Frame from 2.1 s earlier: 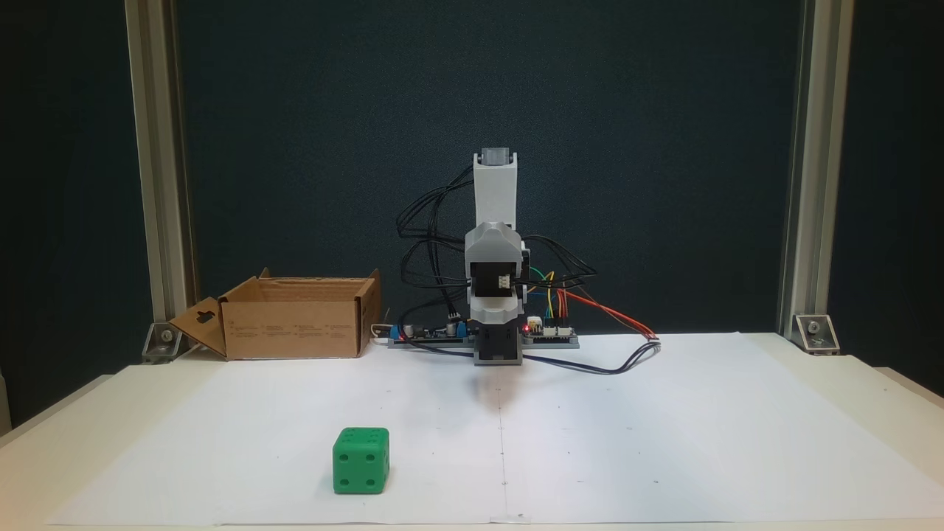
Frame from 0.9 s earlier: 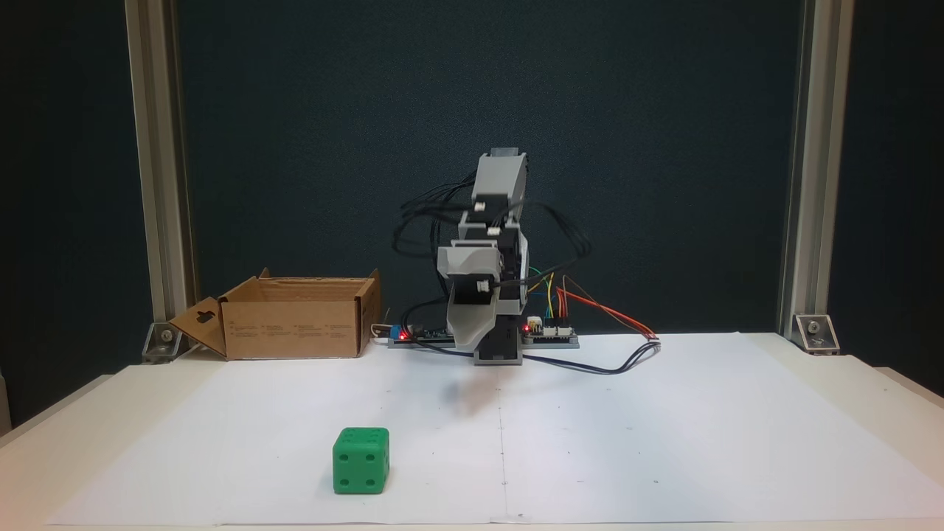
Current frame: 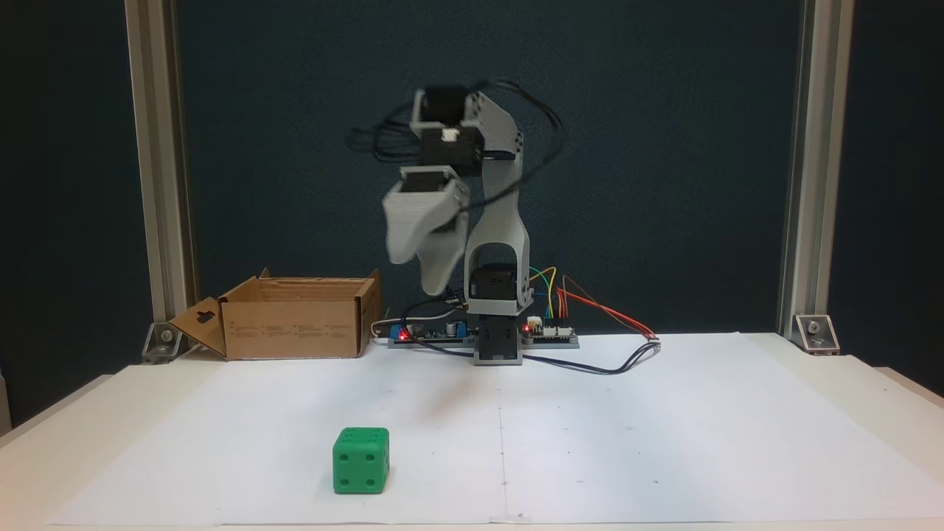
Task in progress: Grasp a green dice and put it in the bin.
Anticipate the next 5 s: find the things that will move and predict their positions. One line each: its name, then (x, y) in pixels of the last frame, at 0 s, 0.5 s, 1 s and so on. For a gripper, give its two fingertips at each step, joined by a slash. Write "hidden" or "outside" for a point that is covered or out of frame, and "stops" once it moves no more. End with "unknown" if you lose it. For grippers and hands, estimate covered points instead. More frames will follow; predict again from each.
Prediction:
gripper: (396, 275)/(425, 294) (371, 286)/(394, 294) (361, 325)/(383, 325) (353, 392)/(377, 374) (342, 439)/(369, 411) (340, 452)/(367, 422) (339, 466)/(367, 433) (333, 470)/(362, 438) (338, 496)/(366, 457) (333, 509)/(362, 468) (333, 512)/(362, 470)

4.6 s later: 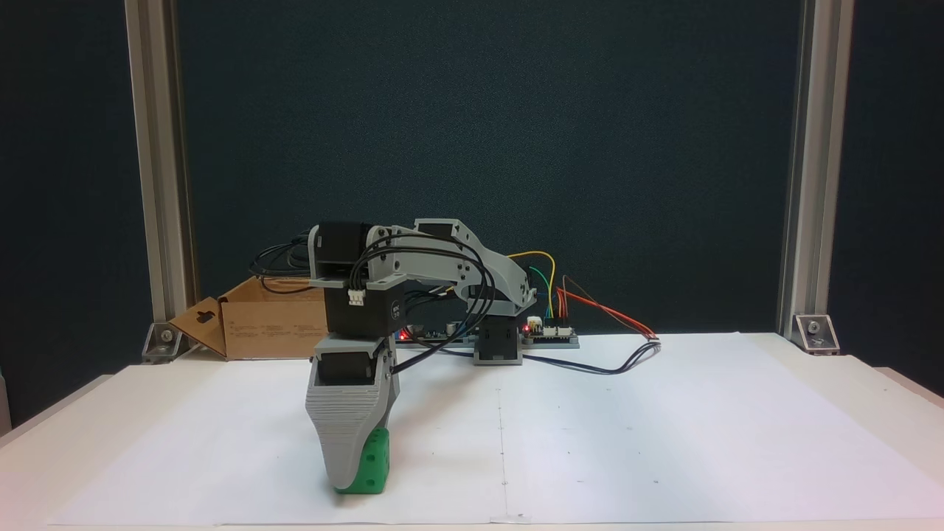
green dice: (361, 460) (361, 460) (362, 459) (363, 439) (352, 388) (322, 329) (292, 270) hidden hidden hidden hidden
gripper: (331, 509)/(360, 468) (333, 512)/(361, 471) (331, 515)/(359, 477) (336, 510)/(351, 491) (339, 419)/(355, 408) (275, 237)/(298, 249) (249, 214)/(274, 225) (264, 260)/(286, 266) (285, 279)/(308, 282) (244, 252)/(288, 265) (163, 168)/(215, 214)

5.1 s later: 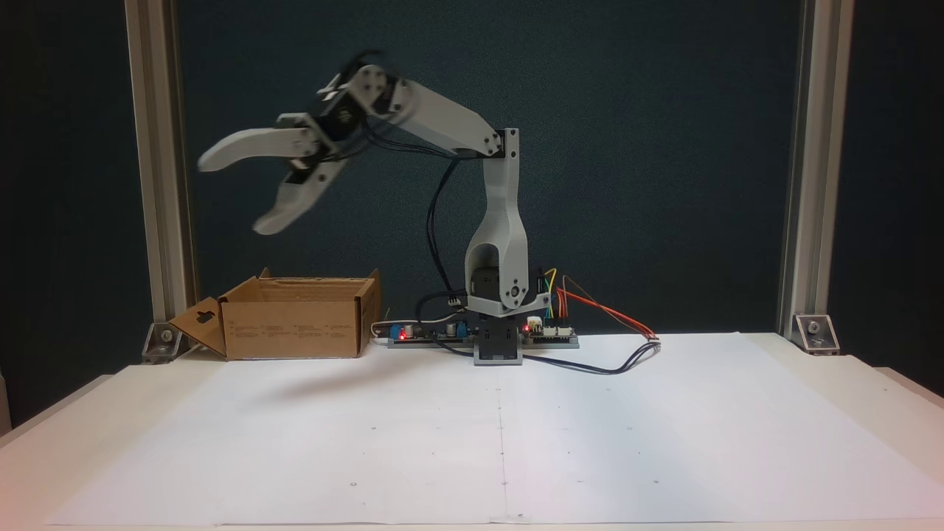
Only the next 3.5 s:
gripper: (179, 159)/(230, 210) (457, 163)/(462, 219) (496, 279)/(494, 318) (472, 277)/(473, 331) (476, 218)/(473, 283) (483, 194)/(478, 257) (497, 203)/(494, 265) (503, 204)/(500, 266)

